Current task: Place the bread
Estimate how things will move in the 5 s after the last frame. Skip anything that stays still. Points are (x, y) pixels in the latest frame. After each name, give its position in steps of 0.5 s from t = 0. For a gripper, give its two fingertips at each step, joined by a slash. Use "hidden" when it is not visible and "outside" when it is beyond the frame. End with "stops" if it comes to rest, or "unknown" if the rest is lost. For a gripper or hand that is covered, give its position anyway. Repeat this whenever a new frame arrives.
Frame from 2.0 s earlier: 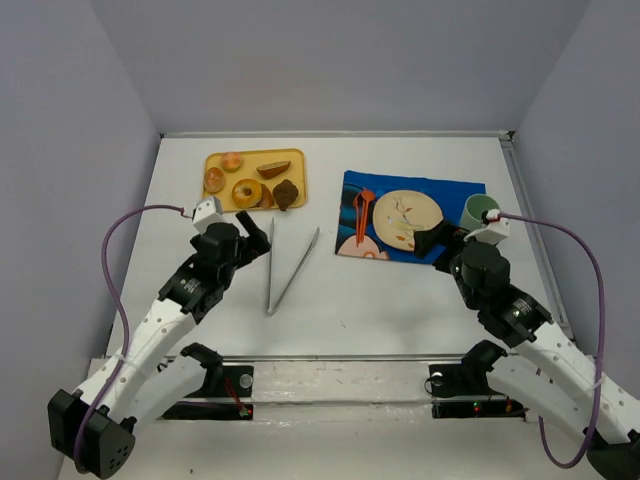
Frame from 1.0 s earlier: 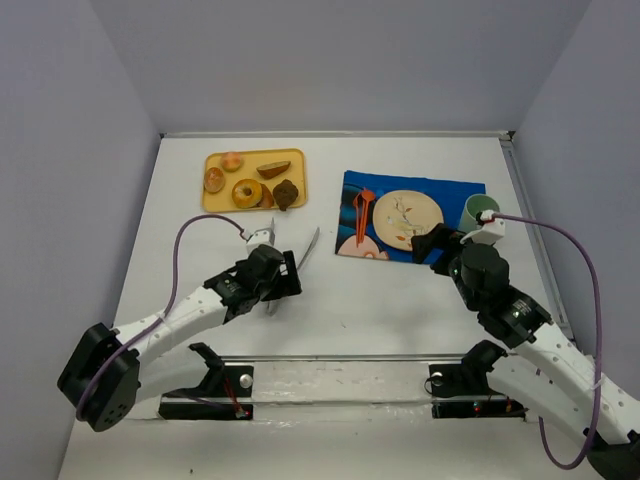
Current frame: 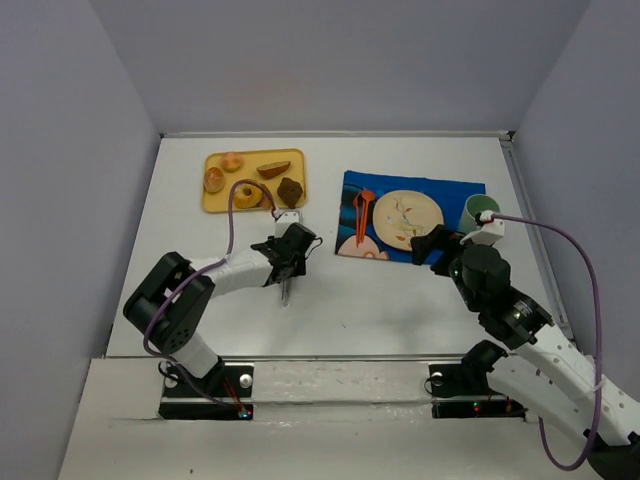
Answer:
metal tongs: (288, 258) (286, 246) (284, 225) (278, 212) (280, 208) (283, 210) (327, 208) (391, 238) (403, 239) (392, 224) (298, 207)
dark brown croissant: (290, 192) (289, 192) (290, 192) (290, 193) (289, 193) (289, 193) (342, 182) (411, 221) (424, 229) stops
robot's left gripper: (282, 266)/(297, 266) (278, 249)/(292, 248) (274, 233)/(292, 231) (264, 220)/(283, 218) (268, 215)/(290, 214) (276, 218)/(289, 218) (300, 204)/(314, 205) (384, 242)/(397, 248) (390, 241)/(411, 251) (379, 226)/(400, 235) (281, 201)/(305, 201)
robot's right gripper: (415, 235)/(447, 243) (419, 235)/(450, 243) (418, 235)/(449, 244) (414, 234)/(446, 241) (415, 235)/(447, 242) (416, 234)/(448, 241) (420, 234)/(452, 242) (435, 236)/(464, 244) stops

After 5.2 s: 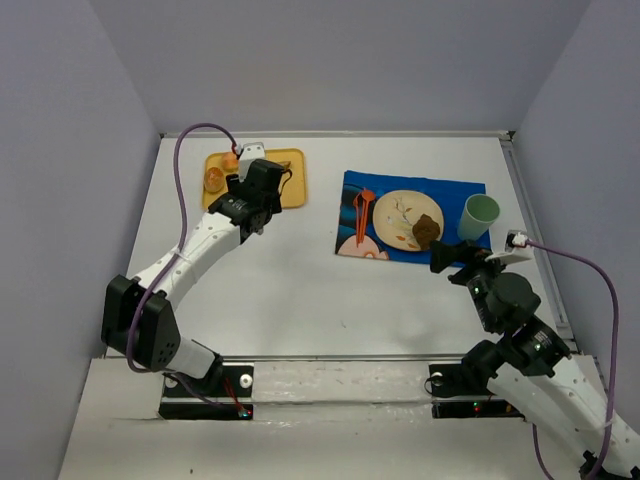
metal tongs: (257, 201) (253, 206) (256, 211) (276, 209) (344, 222) (392, 242) (387, 234) (346, 233) (290, 257) (285, 263) (282, 268)
golden bagel: hidden hidden (247, 192) hidden (327, 181) hidden hidden (402, 221) stops
robot's left gripper: (245, 204)/(269, 200) (242, 214)/(264, 212) (254, 218)/(262, 217) (256, 203)/(265, 201) (351, 231)/(360, 233) (385, 244)/(395, 248) (378, 236)/(399, 245) (327, 223)/(350, 230) (277, 261)/(300, 265) (267, 270)/(299, 273) (254, 236)/(291, 228)

